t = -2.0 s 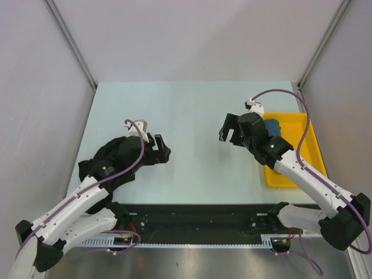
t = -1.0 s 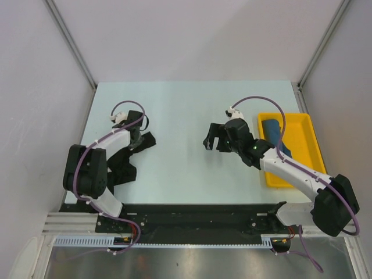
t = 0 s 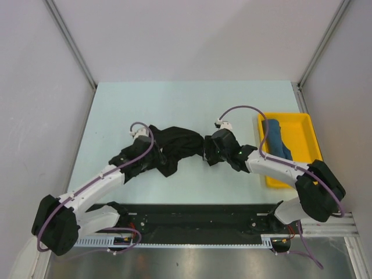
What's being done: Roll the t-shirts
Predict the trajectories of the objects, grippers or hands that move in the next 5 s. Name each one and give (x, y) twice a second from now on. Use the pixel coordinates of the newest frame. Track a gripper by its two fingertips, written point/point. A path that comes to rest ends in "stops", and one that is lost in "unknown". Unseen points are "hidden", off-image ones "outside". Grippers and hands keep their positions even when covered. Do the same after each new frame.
black printed t-shirt: (164, 148) (164, 148) (171, 124) (183, 108) (189, 97) (173, 76) (152, 127) (155, 125) (155, 124) (155, 124) (162, 126)
robot's left gripper: (157, 162)/(165, 159) (164, 171)/(172, 169) (146, 123)/(146, 123) (93, 85)/(93, 85) (138, 23)/(138, 23) (103, 52)/(103, 52) (113, 134)/(122, 123) (150, 167)/(159, 161) (158, 161)/(168, 156) (167, 158)/(170, 158) (170, 175)/(170, 175)
robot's right gripper: (203, 154)/(216, 154) (206, 157)/(216, 156) (227, 114)/(227, 114) (268, 63)/(268, 63) (263, 32)/(263, 32) (216, 76)/(216, 76) (169, 136)/(182, 136) (208, 108)/(214, 109) (207, 101)/(212, 103) (210, 101)/(211, 101) (232, 114)/(232, 114)

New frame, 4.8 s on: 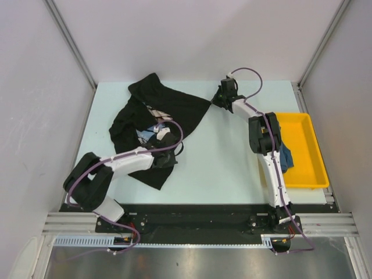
black printed t-shirt: (155, 124) (167, 128) (168, 130) (168, 130) (168, 130) (167, 129) (160, 118) (175, 121) (175, 92) (171, 88) (172, 107)
robot's left gripper: (171, 162)/(171, 162) (169, 189)/(169, 189) (153, 174)/(162, 170) (131, 179)/(136, 175) (128, 178)/(134, 171) (131, 165)/(131, 165) (99, 107)/(99, 107) (65, 82)/(65, 82) (100, 24)/(100, 24) (81, 53)/(81, 53) (126, 159)/(126, 159)
robot's right gripper: (213, 102)/(213, 102) (242, 123)/(242, 123) (243, 123)/(243, 123) (240, 123)/(240, 123) (238, 122)/(238, 122) (238, 121)/(238, 121) (253, 81)/(253, 81) (288, 33)/(288, 33) (266, 28)/(266, 28) (272, 56)/(272, 56) (246, 127)/(246, 127)

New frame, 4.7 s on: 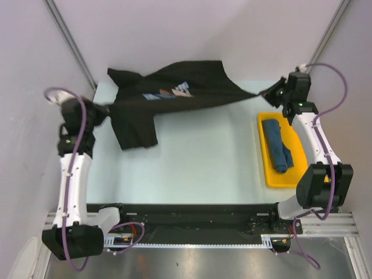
black printed t-shirt: (172, 95) (171, 113) (171, 120) (171, 120) (171, 121) (172, 125) stops
robot's left gripper: (107, 106)/(107, 106) (126, 164)/(128, 162) (139, 167)/(145, 162) (138, 176)/(146, 171) (149, 175)/(149, 175) (153, 185)/(153, 185) (146, 186)/(159, 182) (142, 185)/(149, 180) (140, 190)/(143, 187) (139, 193)/(144, 188) (143, 192)/(147, 188)
robot's right gripper: (260, 93)/(260, 93) (246, 135)/(246, 135) (246, 133)/(246, 133) (247, 130)/(247, 130) (248, 129)/(248, 129) (256, 131)/(256, 131) (254, 132)/(254, 132) (233, 133)/(243, 135) (173, 184)/(177, 181) (166, 184)/(171, 180) (170, 182)/(172, 181)

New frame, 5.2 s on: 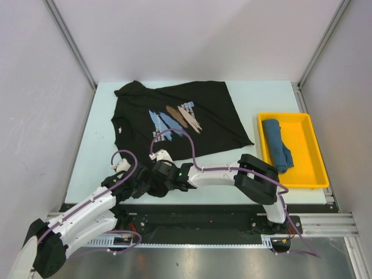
robot's left gripper: (145, 190)/(146, 189) (148, 188)/(148, 188) (146, 191)/(148, 190) (149, 198)/(154, 195) (155, 193)/(158, 191) (155, 181)/(155, 181) (151, 182)/(151, 182) (144, 198)/(152, 193) (146, 202)/(154, 197) (149, 199)/(155, 196) (156, 197)/(157, 197)
robot's right gripper: (171, 181)/(172, 181) (172, 176)/(172, 176) (172, 177)/(172, 177) (172, 176)/(172, 176) (175, 177)/(177, 176) (178, 179)/(182, 177) (177, 172)/(177, 172) (177, 175)/(183, 173) (179, 180)/(185, 179) (179, 181)/(185, 179) (177, 181)/(181, 179)

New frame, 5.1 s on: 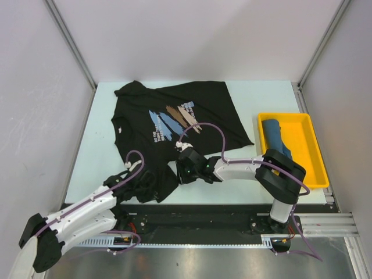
black printed t-shirt: (173, 127) (173, 127) (173, 127) (173, 128) (173, 128) (173, 128) (173, 128) (173, 127) (174, 123) (174, 121) (174, 119)
robot's left gripper: (157, 197)/(157, 197) (151, 186)/(151, 186) (139, 190)/(139, 190) (147, 185)/(147, 185) (149, 178)/(149, 178) (151, 174)/(151, 174) (151, 173)/(151, 173) (147, 159)/(147, 159) (140, 140)/(140, 140) (135, 132)/(135, 132) (132, 129)/(132, 129)
robot's right gripper: (177, 180)/(180, 179) (181, 176)/(181, 176) (177, 191)/(177, 191) (205, 155)/(212, 154) (249, 148)/(256, 151) (250, 143)/(256, 148) (251, 145)/(253, 146) (248, 129)/(248, 129) (240, 117)/(240, 117) (238, 109)/(238, 109) (236, 107)/(236, 107)

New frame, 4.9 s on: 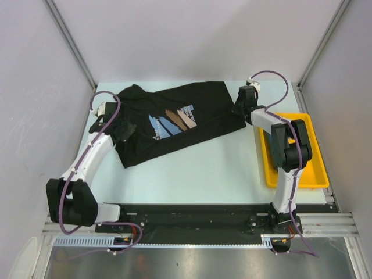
black printed t-shirt: (174, 120) (173, 118) (173, 117) (173, 117) (173, 116) (173, 116) (173, 116) (173, 116) (173, 116) (173, 118) (173, 136)
robot's left gripper: (132, 132)/(132, 132) (127, 125)/(127, 125) (127, 124)/(127, 124) (128, 121)/(128, 121) (129, 117)/(129, 117) (117, 134)/(127, 122) (123, 156)/(130, 146) (123, 157)/(128, 148) (123, 160)/(126, 154) (116, 152)/(116, 152) (103, 172)/(103, 172)
robot's right gripper: (237, 108)/(237, 108) (235, 103)/(235, 103) (233, 102)/(233, 102) (235, 104)/(235, 104) (235, 105)/(238, 106) (240, 112)/(246, 115) (240, 122)/(247, 126) (240, 120)/(245, 123) (242, 121)/(245, 122) (243, 124)/(243, 124) (247, 153)/(247, 153)

